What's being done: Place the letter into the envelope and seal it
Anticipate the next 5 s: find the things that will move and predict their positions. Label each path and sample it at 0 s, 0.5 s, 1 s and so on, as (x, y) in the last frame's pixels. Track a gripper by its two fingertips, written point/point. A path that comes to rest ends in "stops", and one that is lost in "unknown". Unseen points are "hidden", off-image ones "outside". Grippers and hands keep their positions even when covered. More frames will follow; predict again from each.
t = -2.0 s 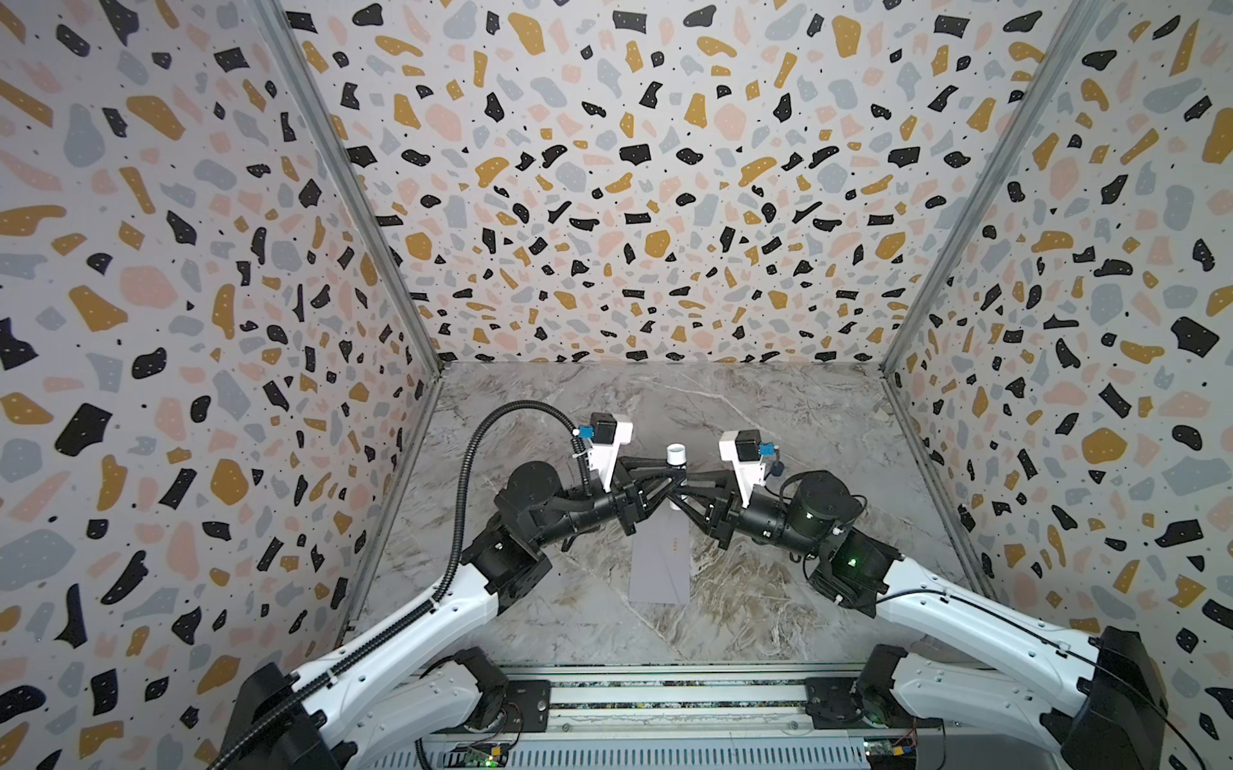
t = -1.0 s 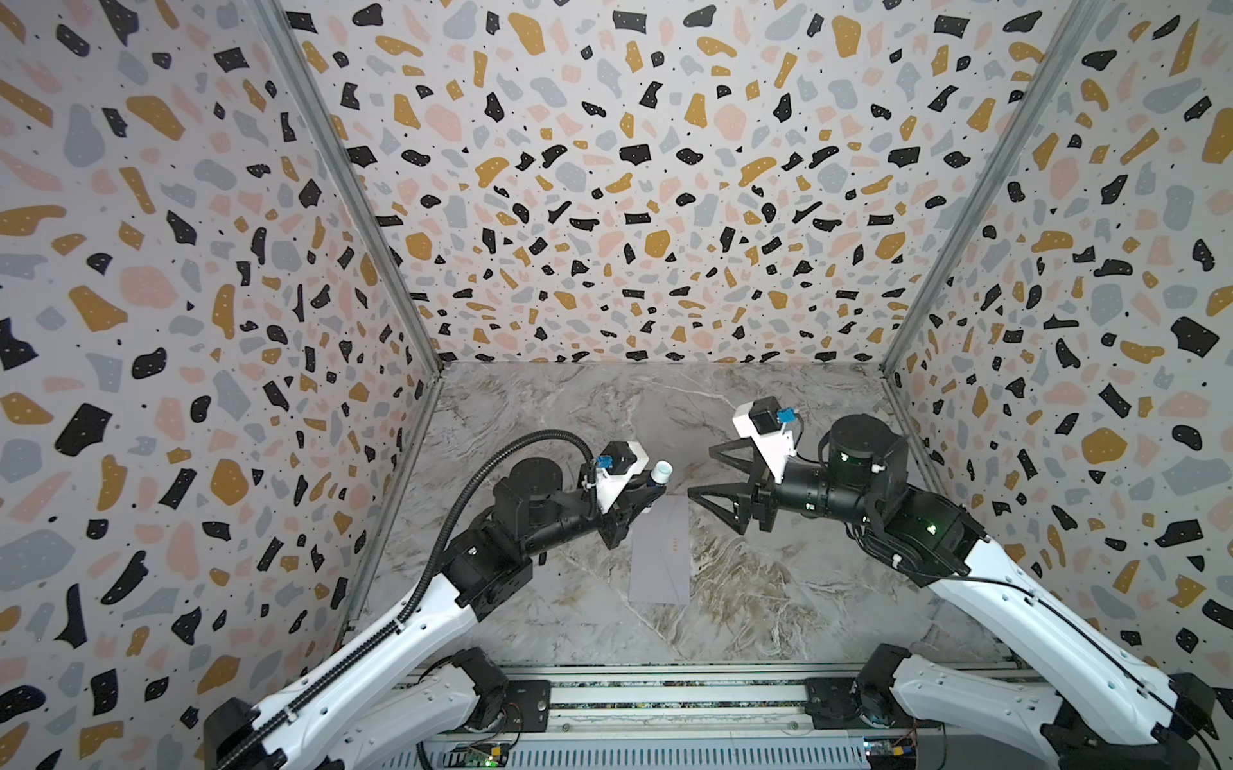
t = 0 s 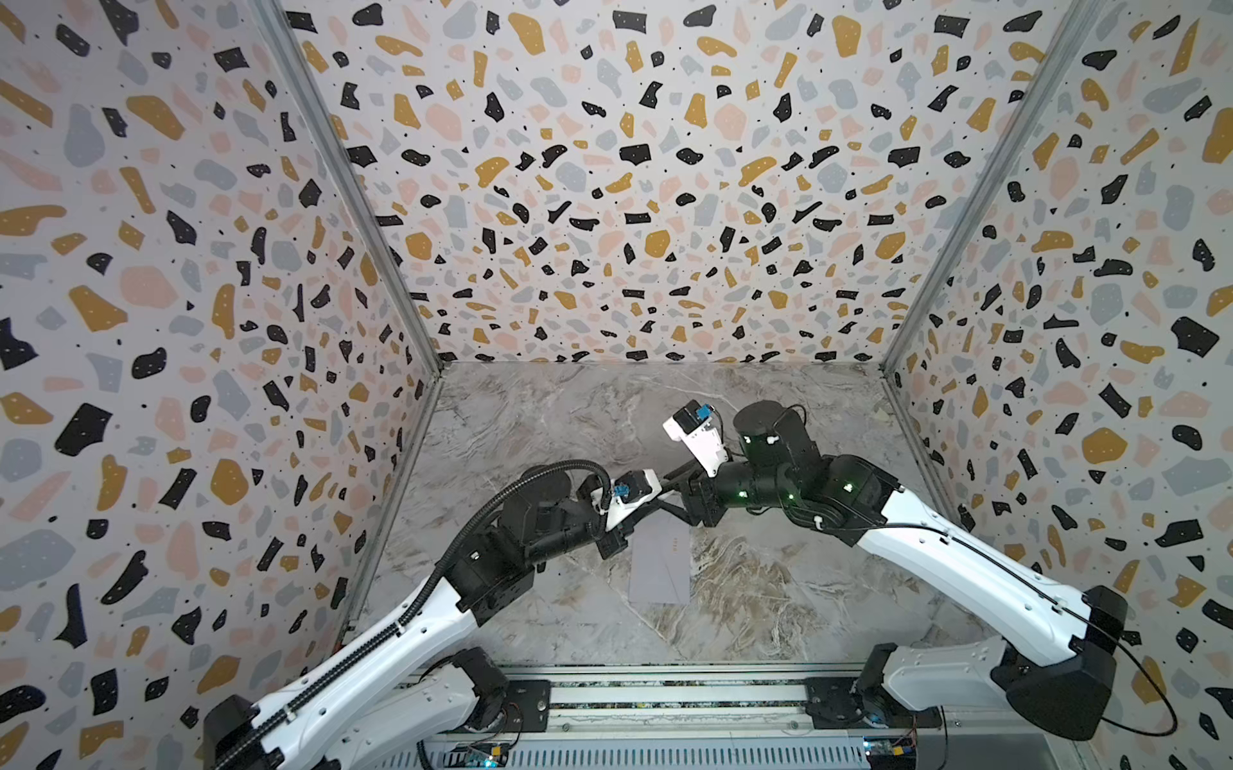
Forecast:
blue and white glue stick: (655, 502) (655, 502) (656, 505) (657, 507) (657, 508) (658, 513) (661, 520) (663, 527) (665, 533) stops
robot's left gripper: (656, 492)/(661, 504) (656, 493)/(662, 505) (657, 493)/(663, 505) (651, 496)/(663, 520) (653, 494)/(663, 515) (659, 500)/(665, 513) (659, 500)/(666, 514) (671, 525)/(675, 539) (672, 539)/(675, 554) stops
robot's right gripper: (646, 494)/(661, 480) (648, 490)/(658, 481) (651, 487)/(657, 481) (656, 484)/(663, 478) (654, 488)/(659, 482) (652, 489)/(657, 483) (677, 461)/(700, 440) (760, 410)/(799, 404) (777, 439)/(814, 439) (772, 453)/(805, 452) (768, 465)/(791, 462)

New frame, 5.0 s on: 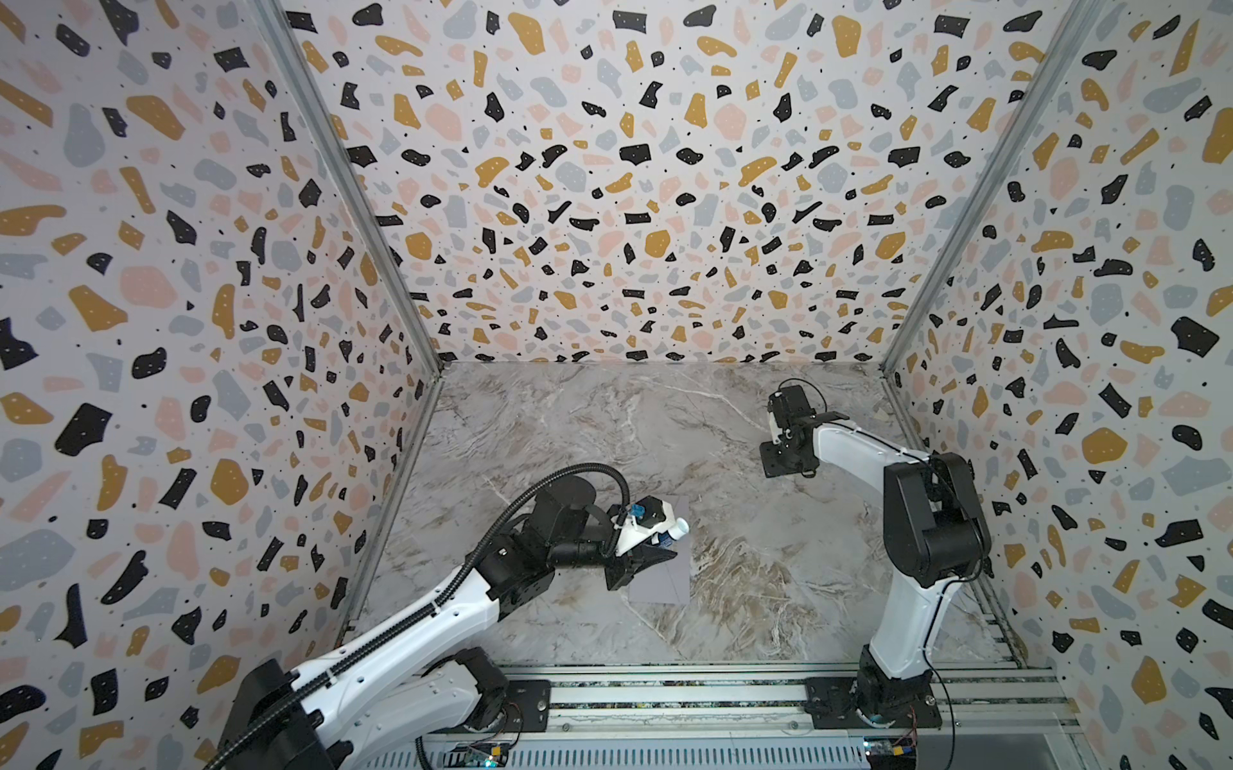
dark blue glue cap: (776, 468) (776, 468) (776, 468) (776, 468) (764, 450) (741, 438) (710, 488) (694, 520) (689, 522) (687, 527) (686, 532)
robot's right gripper: (768, 465)/(791, 462) (771, 464)/(787, 463) (774, 464)/(786, 463) (774, 463)/(785, 462) (773, 431)/(783, 431) (736, 433)/(745, 430) (704, 486)/(710, 480) (691, 517)/(696, 510) (685, 521)/(690, 514) (682, 526)/(687, 519) (681, 529)/(686, 524)

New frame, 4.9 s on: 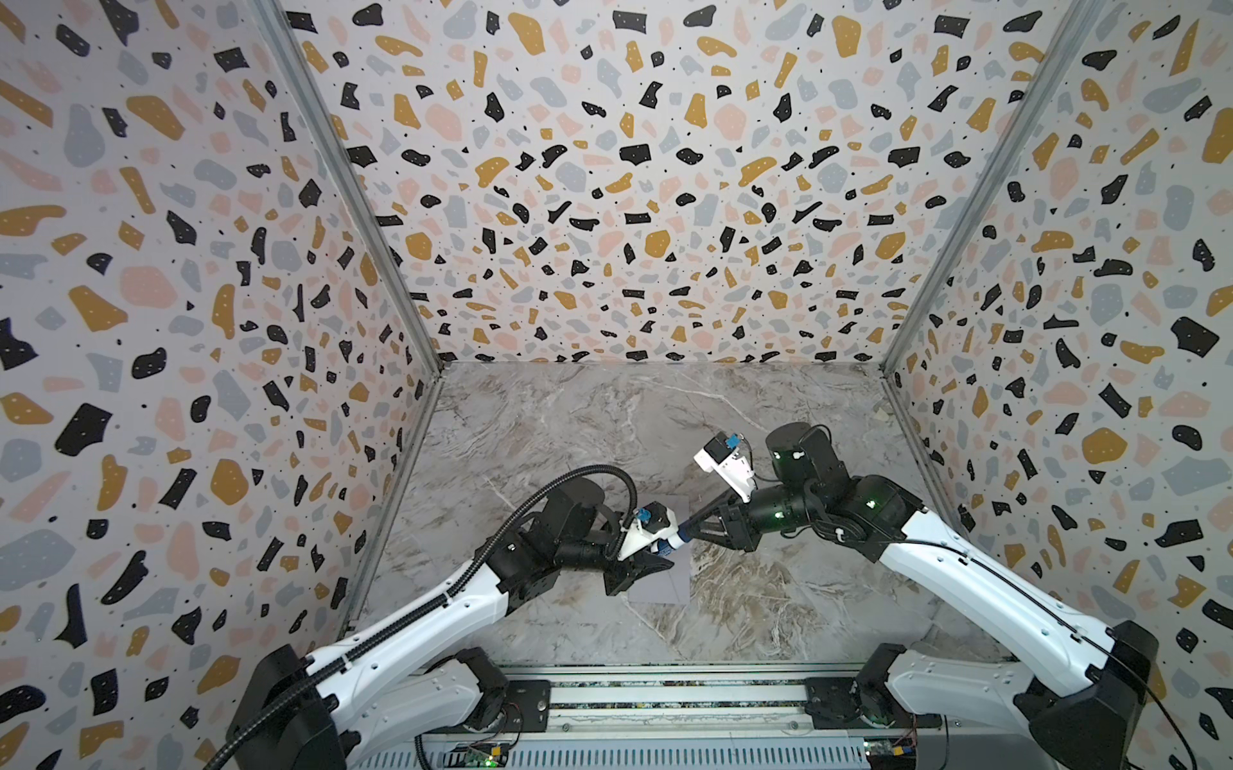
blue and white glue stick: (665, 545) (665, 549) (663, 547) (664, 543) (664, 540) (661, 539) (655, 530) (652, 526) stops
dark blue glue cap: (686, 531) (686, 535) (682, 537) (683, 532) (683, 528) (680, 526) (674, 517) (670, 513) stops
robot's left gripper: (669, 552)/(672, 565) (667, 554)/(670, 568) (664, 554)/(668, 567) (666, 550)/(670, 563) (667, 548)/(671, 561) (664, 546)/(669, 559) (658, 533)/(663, 546) (659, 529)/(664, 542) (652, 531)/(658, 543) (641, 542)/(648, 554) (644, 529)/(651, 541)
robot's right gripper: (681, 529)/(686, 523) (681, 533)/(686, 528) (677, 534)/(682, 529) (679, 531)/(684, 525) (680, 526)/(685, 520) (676, 522)/(681, 517) (669, 514)/(674, 509) (662, 511)/(668, 506) (653, 519)/(658, 513) (637, 529)/(643, 524) (637, 515)/(643, 510)

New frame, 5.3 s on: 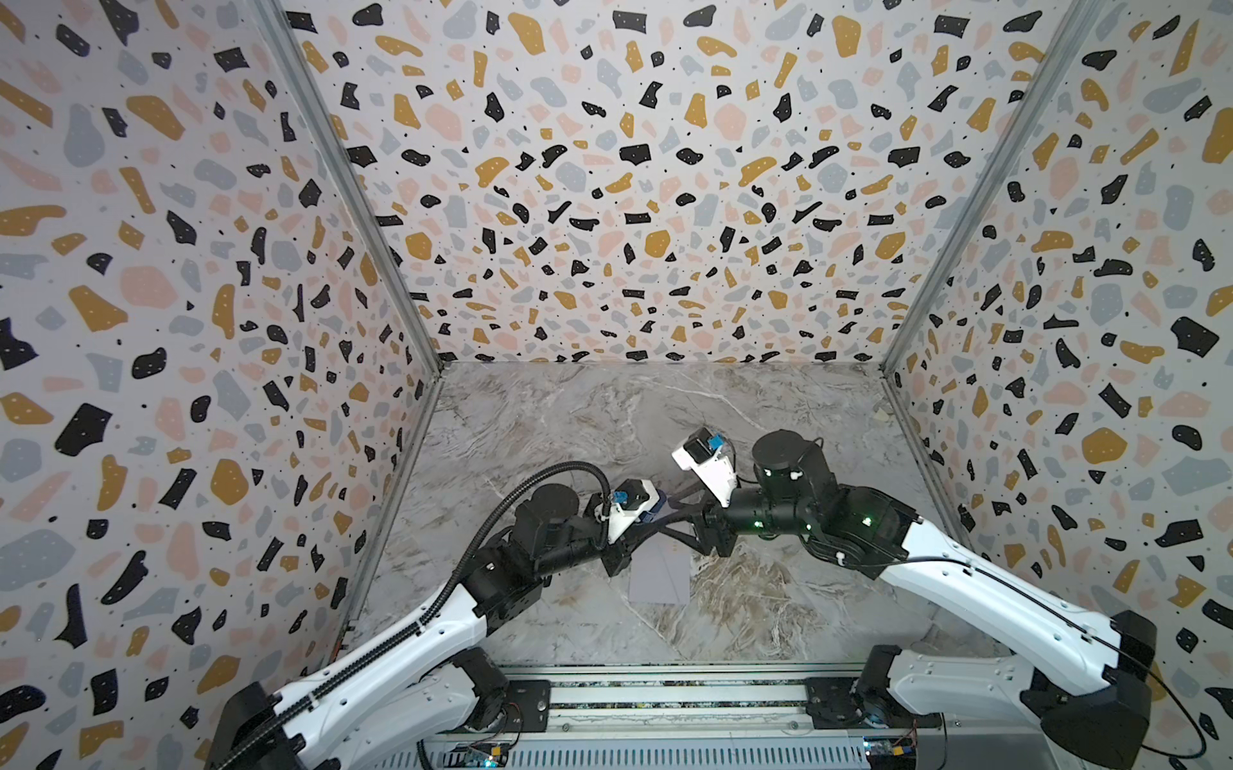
blue and white glue stick: (653, 516) (659, 530) (665, 544) (666, 547) (660, 535) (661, 506) (685, 480) (719, 458) (754, 459) (765, 483) (771, 493)
dark blue glue cap: (667, 506) (672, 521) (677, 536) (678, 539) (672, 525) (674, 496) (697, 470) (728, 448) (756, 448) (764, 469) (767, 478)
robot's left gripper: (658, 512)/(664, 525) (669, 547)/(671, 562) (672, 560)/(673, 574) (672, 560)/(673, 575) (669, 543)/(672, 557) (643, 506)/(651, 517) (639, 488)/(655, 507) (601, 463)/(644, 503) stops
robot's right gripper: (653, 521)/(666, 501) (687, 565)/(692, 511) (681, 571)/(678, 523) (672, 561)/(668, 536) (665, 537)/(665, 522) (632, 492)/(641, 486) (643, 485)/(652, 478) (734, 431)/(745, 428) (753, 431)/(764, 429) (759, 470)/(769, 467) (759, 474)/(769, 473)

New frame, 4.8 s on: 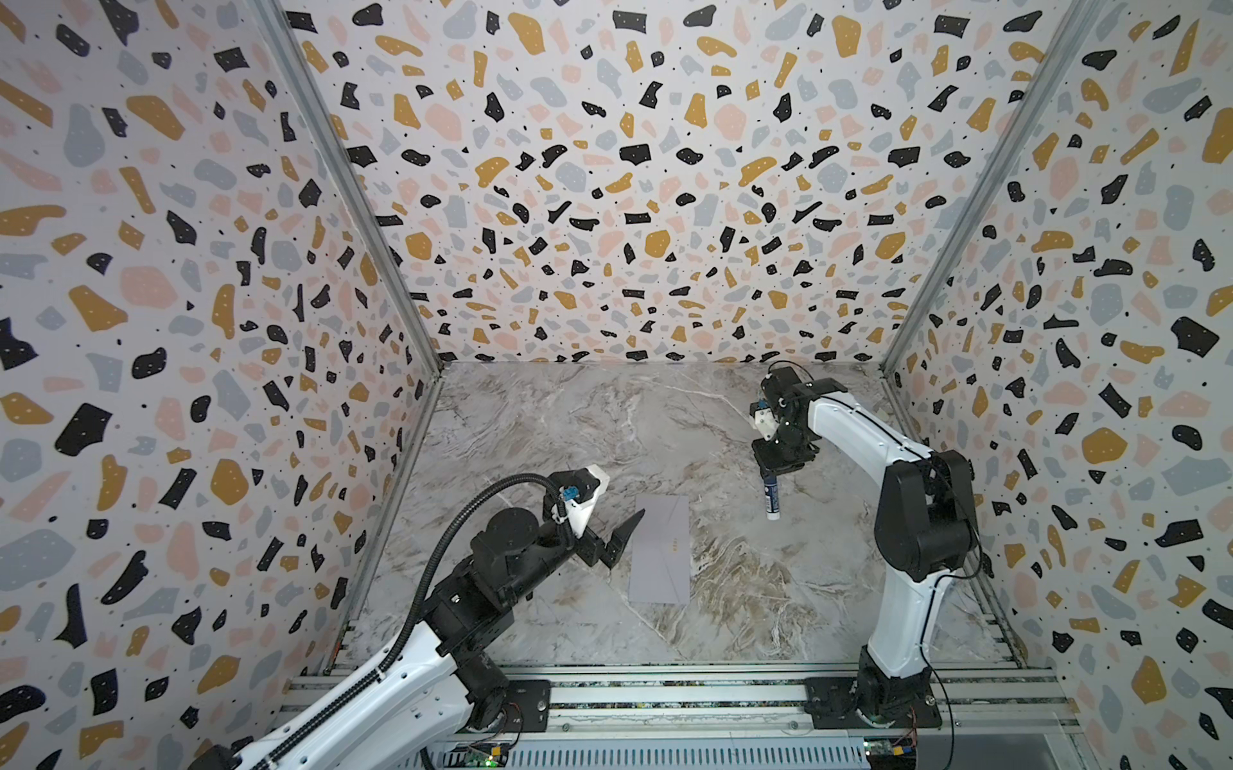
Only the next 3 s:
robot's left gripper: (596, 470)/(642, 511) (597, 471)/(642, 512) (598, 471)/(642, 512) (598, 473)/(643, 513) (589, 469)/(637, 505) (490, 461)/(551, 456) (448, 510)/(503, 489)
robot's right gripper: (761, 475)/(771, 473) (758, 471)/(767, 470) (763, 458)/(772, 458) (766, 456)/(775, 456) (763, 452)/(788, 454) (795, 392)/(842, 393) (813, 493)/(862, 496)

